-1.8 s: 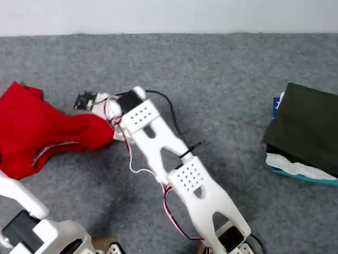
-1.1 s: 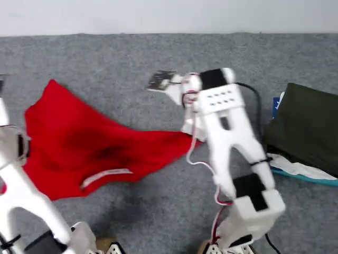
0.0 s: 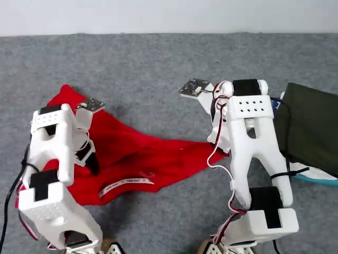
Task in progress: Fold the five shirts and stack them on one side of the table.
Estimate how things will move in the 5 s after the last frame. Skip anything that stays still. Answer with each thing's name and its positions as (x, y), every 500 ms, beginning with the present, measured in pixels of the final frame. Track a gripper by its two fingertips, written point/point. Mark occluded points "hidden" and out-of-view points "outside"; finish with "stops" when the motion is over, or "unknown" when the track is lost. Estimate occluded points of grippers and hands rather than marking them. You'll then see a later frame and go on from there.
red T-shirt: (107, 154) (106, 152) (115, 137) (120, 140) (124, 142) (126, 144) (129, 135) (135, 108) (148, 147) (145, 140) (142, 106)
left gripper: (97, 175)/(71, 167) (84, 161)/(79, 159) (74, 135)/(69, 134) (87, 145)/(70, 140) (95, 150)/(74, 143) (94, 147)/(83, 144) (86, 125)/(80, 124) (64, 111)/(59, 110) (73, 132)/(68, 131) (65, 119)/(60, 118) (30, 56)/(24, 58)
right gripper: (219, 148)/(221, 152) (219, 148)/(221, 152) (224, 134)/(226, 139) (230, 134)/(231, 138) (233, 133)/(235, 138) (233, 134)/(235, 138) (234, 130)/(236, 134) (244, 107)/(246, 112) (240, 106)/(243, 110) (237, 90)/(241, 93) (261, 29)/(268, 26)

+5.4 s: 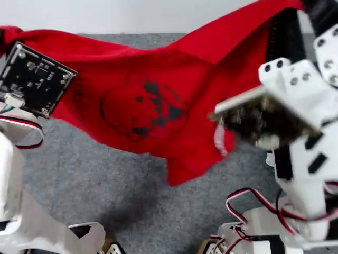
red T-shirt: (161, 98) (172, 105) (185, 116) (176, 138) (171, 128) (166, 120) (166, 117) (165, 118) (164, 119) (164, 129) (163, 137)
left gripper: (4, 34)/(0, 41) (15, 54)/(6, 62) (5, 103)/(12, 112) (49, 94)/(43, 98) (71, 86)/(66, 87) (89, 79)/(84, 78) (89, 76)/(84, 75) (89, 76)/(85, 75) (90, 77)/(85, 76) (91, 99)/(86, 99) (91, 129)/(86, 128)
right gripper: (290, 6)/(305, 2) (302, 3)/(318, 1) (326, 29)/(337, 24) (256, 10)/(261, 3) (234, 10)/(239, 4) (217, 9)/(222, 5) (221, 9)/(225, 4) (225, 16)/(229, 11) (229, 26)/(233, 20) (227, 69)/(231, 69) (232, 103)/(236, 106)

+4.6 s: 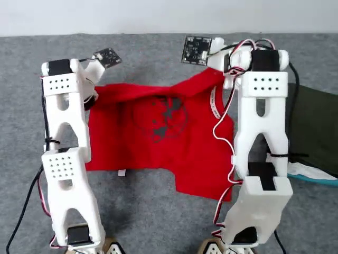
red T-shirt: (164, 132) (163, 139) (161, 145) (161, 147) (160, 147) (160, 148) (160, 148) (160, 143) stops
left gripper: (92, 105)/(87, 104) (91, 135)/(86, 134) (90, 146)/(83, 144) (90, 155)/(82, 153) (86, 149)/(77, 147) (79, 133)/(66, 130) (98, 124)/(87, 123) (88, 126)/(80, 125) (99, 117)/(91, 116) (126, 112)/(117, 110) (182, 139)/(175, 132)
right gripper: (226, 79)/(230, 81) (234, 108)/(237, 112) (235, 157)/(238, 161) (233, 182)/(236, 187) (228, 188)/(236, 195) (230, 156)/(241, 163) (223, 129)/(233, 131) (224, 115)/(232, 115) (232, 102)/(240, 102) (251, 96)/(260, 97) (301, 114)/(309, 117)

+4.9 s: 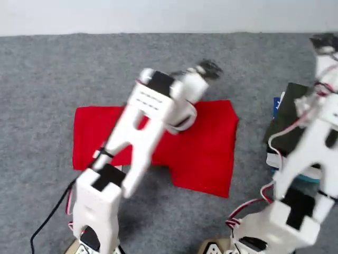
red T-shirt: (160, 142) (160, 142) (160, 142) (160, 141) (160, 138) (159, 136) (161, 137) (166, 139) (162, 136) stops
left gripper: (178, 131)/(170, 126) (197, 171)/(195, 155) (207, 193)/(209, 177) (210, 186)/(211, 180) (215, 170)/(214, 165) (206, 149)/(204, 145) (212, 156)/(210, 151) (224, 171)/(222, 166) (204, 140)/(202, 136) (193, 131)/(190, 127) (202, 143)/(198, 136)

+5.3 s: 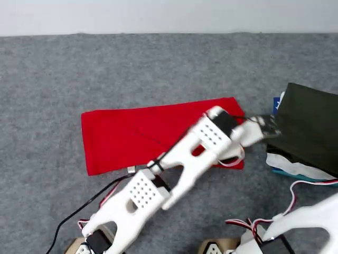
left gripper: (222, 164)/(219, 155) (226, 176)/(222, 164) (212, 146)/(208, 138) (218, 152)/(215, 145) (224, 158)/(221, 152) (226, 165)/(224, 157) (225, 176)/(223, 164) (224, 186)/(221, 172) (221, 188)/(219, 181) (216, 175)/(213, 169) (210, 157)/(206, 152)

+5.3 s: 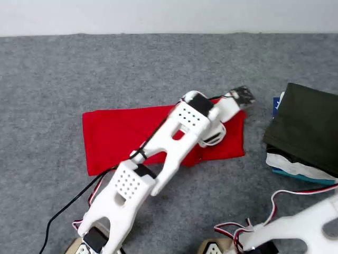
left gripper: (206, 147)/(202, 142) (198, 132)/(191, 126) (209, 143)/(202, 135) (192, 150)/(186, 142) (185, 142)/(179, 136) (187, 148)/(182, 142) (185, 153)/(180, 146) (161, 132)/(153, 128) (133, 120)/(121, 117) (120, 133)/(103, 132) (107, 147)/(84, 147)

